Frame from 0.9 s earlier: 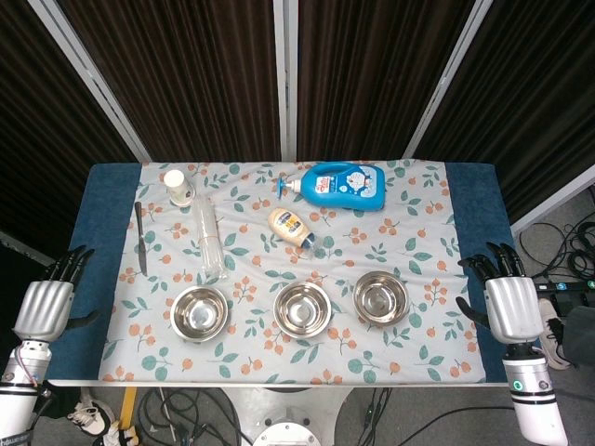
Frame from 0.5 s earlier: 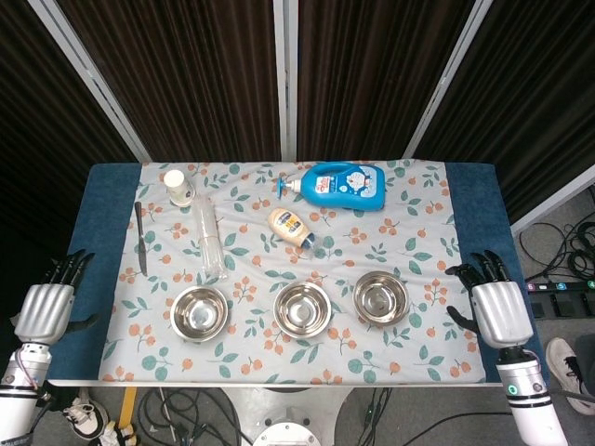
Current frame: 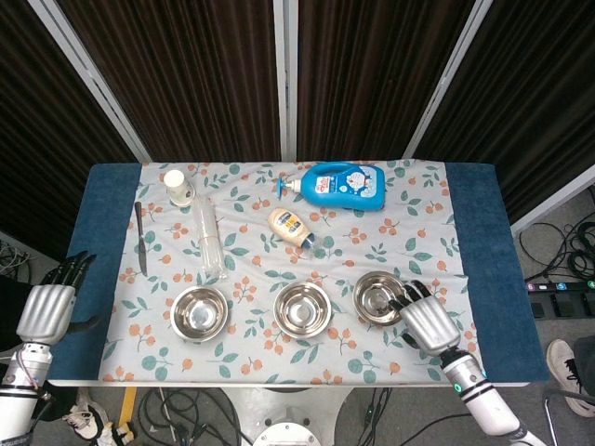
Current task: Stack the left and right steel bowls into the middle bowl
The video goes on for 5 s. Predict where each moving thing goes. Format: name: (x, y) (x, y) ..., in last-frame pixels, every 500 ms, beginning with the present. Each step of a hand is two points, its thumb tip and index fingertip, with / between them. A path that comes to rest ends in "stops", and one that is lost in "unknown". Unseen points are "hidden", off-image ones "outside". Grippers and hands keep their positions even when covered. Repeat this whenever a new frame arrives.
steel bowl: (380, 298) (380, 298) (378, 295) (375, 294) (365, 291) (324, 292) (303, 306) stops
left hand: (99, 317)/(96, 255) (95, 317)/(91, 255) (94, 318)/(91, 256) (93, 319)/(90, 256) (95, 317)/(91, 255) (86, 316)/(81, 254) (79, 318)/(72, 256) (92, 314)/(91, 261) (125, 329)/(134, 290) (152, 343)/(167, 311) (175, 344)/(190, 313)
right hand: (403, 334)/(390, 303) (391, 331)/(377, 302) (386, 324)/(374, 300) (382, 320)/(371, 299) (373, 317)/(363, 296) (333, 318)/(323, 297) (327, 331)/(305, 300) (354, 314)/(329, 272) (428, 288)/(420, 237) (450, 275)/(448, 222) (449, 272)/(447, 219)

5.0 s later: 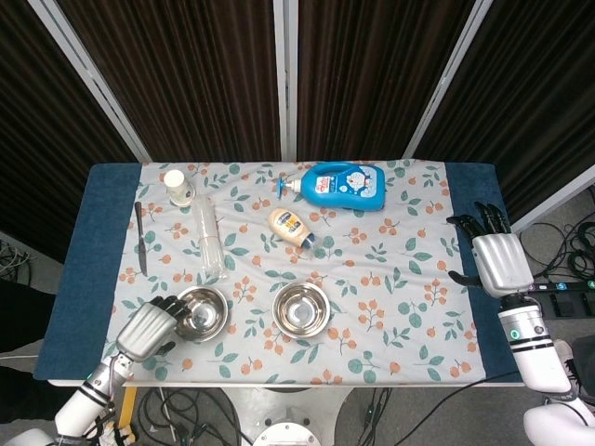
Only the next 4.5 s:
steel bowl: (199, 313) (199, 313) (199, 313) (202, 310) (213, 306) (255, 302) (299, 304) (301, 308) stops
left hand: (175, 344)/(190, 313) (181, 344)/(198, 319) (189, 338)/(204, 319) (191, 335)/(205, 315) (201, 331)/(215, 310) (242, 326)/(255, 309) (285, 327)/(298, 311) (279, 325)/(294, 308) (170, 295)/(182, 257) (92, 310)/(85, 261)
right hand: (449, 272)/(447, 219) (452, 271)/(451, 218) (456, 271)/(455, 218) (457, 274)/(458, 220) (460, 273)/(463, 218) (470, 268)/(477, 211) (482, 264)/(491, 206) (481, 267)/(491, 206) (476, 284)/(483, 226) (470, 328)/(476, 268)

